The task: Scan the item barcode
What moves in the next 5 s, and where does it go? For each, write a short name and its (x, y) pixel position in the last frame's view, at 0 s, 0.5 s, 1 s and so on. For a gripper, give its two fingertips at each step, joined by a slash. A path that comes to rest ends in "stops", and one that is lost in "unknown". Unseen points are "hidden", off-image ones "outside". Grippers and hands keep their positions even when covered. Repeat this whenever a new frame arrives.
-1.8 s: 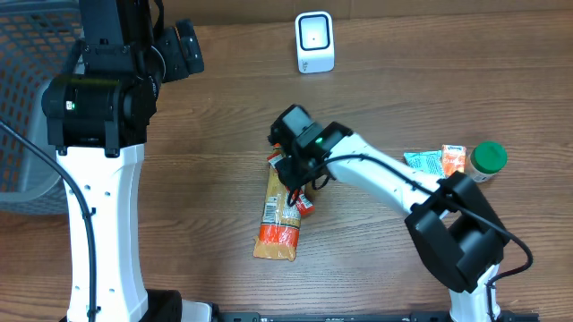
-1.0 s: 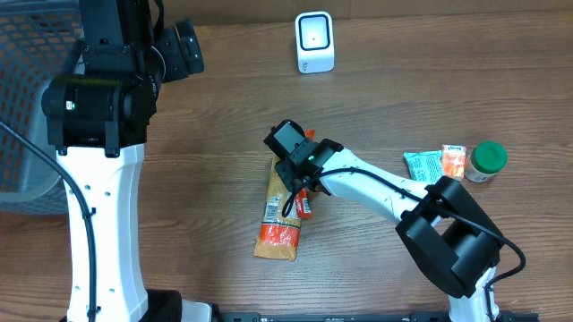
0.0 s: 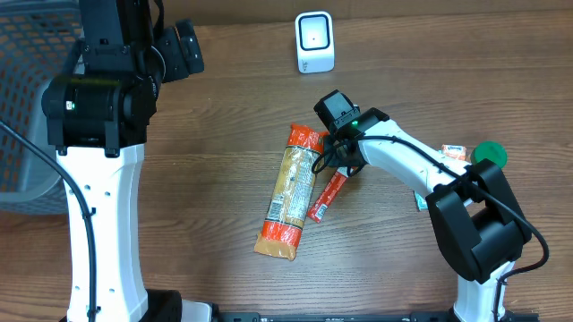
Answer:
red stick packet: (334, 191) (349, 193) (363, 195) (378, 198) (377, 198) (375, 196) (373, 193) (372, 192) (372, 192) (361, 189) (357, 188)
robot's right gripper: (336, 158)/(347, 158) (342, 168)/(352, 167) (348, 172)/(352, 172) (398, 186)/(402, 186) (384, 192)/(384, 192) (360, 215)/(361, 215) (341, 197)/(343, 196) (371, 187)/(376, 186) (374, 197)/(379, 196) (363, 195)/(368, 195) (353, 194)/(357, 194)

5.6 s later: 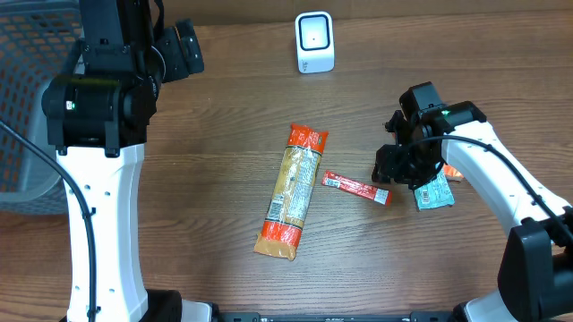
robot's right gripper: (375, 181)/(395, 182) (372, 187)/(391, 185) (370, 187)/(387, 183) (371, 195)/(387, 190) (371, 195)/(387, 191) (372, 198)/(388, 194) (369, 201)/(382, 197) (365, 195)/(382, 191) (370, 199)/(390, 192) (370, 202)/(388, 194) (375, 202)/(379, 201)

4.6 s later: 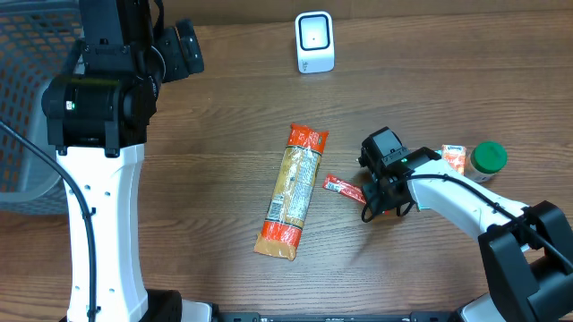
red stick packet: (356, 194) (363, 188) (356, 176) (355, 177) (354, 177) (353, 167) (350, 151) (346, 79) (335, 30) (326, 38) (329, 40)
robot's right gripper: (371, 205)/(389, 196) (377, 202)/(377, 201) (369, 186)/(369, 186) (363, 185)/(363, 185) (363, 185)/(363, 185) (362, 178)/(362, 177) (358, 166)/(358, 166) (363, 90)/(363, 90) (352, 61)/(352, 61) (330, 52)/(330, 52) (336, 47)/(336, 47)

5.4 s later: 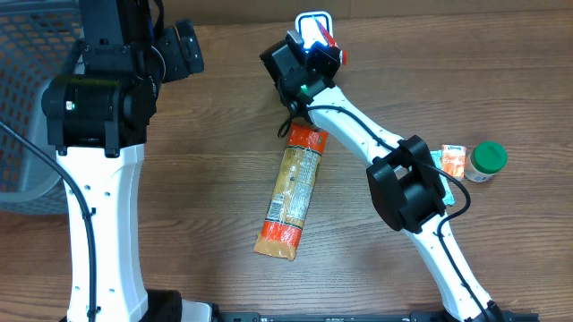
red stick packet: (332, 42) (330, 46) (329, 44) (343, 59) (376, 107) (410, 154) (426, 176) stops
robot's right gripper: (337, 55)/(337, 55) (335, 61)/(335, 61) (337, 70)/(337, 70) (395, 35)/(395, 35) (452, 99)/(452, 99) (437, 170)/(437, 170) (422, 183)/(452, 183) (352, 169)/(378, 171) (301, 177)/(330, 176) (290, 170)/(327, 171) (287, 165)/(324, 167)

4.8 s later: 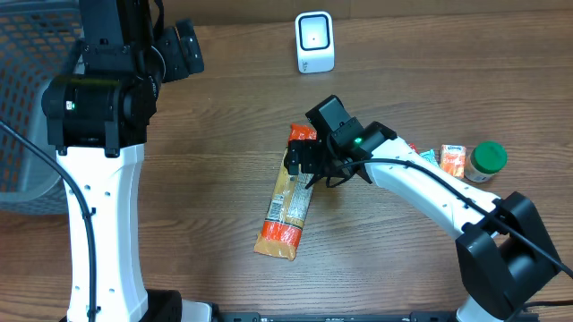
spaghetti pack with orange ends: (292, 191) (292, 191) (292, 191) (291, 193) (305, 191) (322, 188) (324, 184) stops
robot's right gripper: (287, 165)/(323, 167) (282, 160)/(321, 163) (286, 151)/(320, 159) (287, 171)/(314, 177) (332, 170)/(364, 170) (326, 179)/(357, 187) (318, 181)/(351, 195) (318, 172)/(348, 171) (313, 174)/(345, 172) (308, 163)/(346, 180) (316, 166)/(348, 181)

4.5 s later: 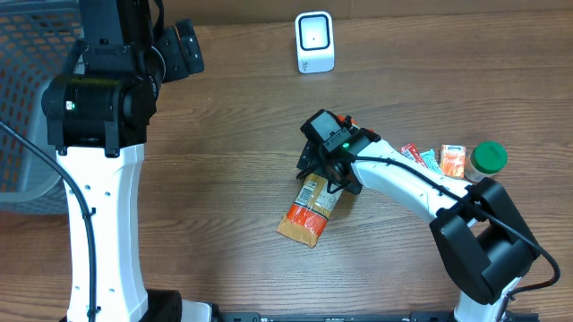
spaghetti pack with orange ends: (325, 180) (326, 181) (327, 181) (342, 192) (340, 192) (337, 191) (335, 190) (337, 192) stops
robot's right gripper: (308, 163)/(346, 180) (316, 166)/(348, 181) (324, 170)/(339, 175) (330, 186)/(352, 176) (322, 187)/(349, 176) (324, 184)/(342, 176) (326, 180)/(336, 176) (323, 188)/(341, 178) (317, 188)/(341, 173) (322, 195)/(343, 183) (325, 192)/(338, 184)

